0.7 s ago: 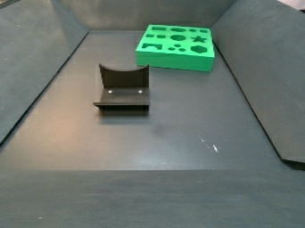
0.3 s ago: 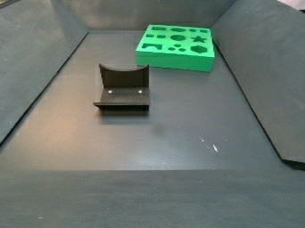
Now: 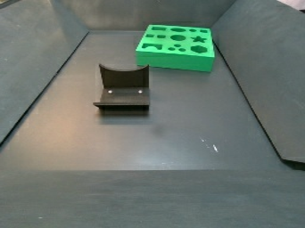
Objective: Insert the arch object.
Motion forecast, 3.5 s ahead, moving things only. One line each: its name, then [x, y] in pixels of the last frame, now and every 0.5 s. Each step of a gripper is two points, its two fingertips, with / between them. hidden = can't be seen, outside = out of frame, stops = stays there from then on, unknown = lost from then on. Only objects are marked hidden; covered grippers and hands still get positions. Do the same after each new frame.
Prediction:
green arch peg: hidden [152, 1] [152, 4] [153, 10] [153, 22] [149, 30] [156, 36] [156, 42]
robot gripper: outside outside outside [147, 7]/[148, 3] [144, 23]/[145, 19] [139, 32]/[140, 27] [146, 38]/[148, 33] [148, 45]/[149, 40]

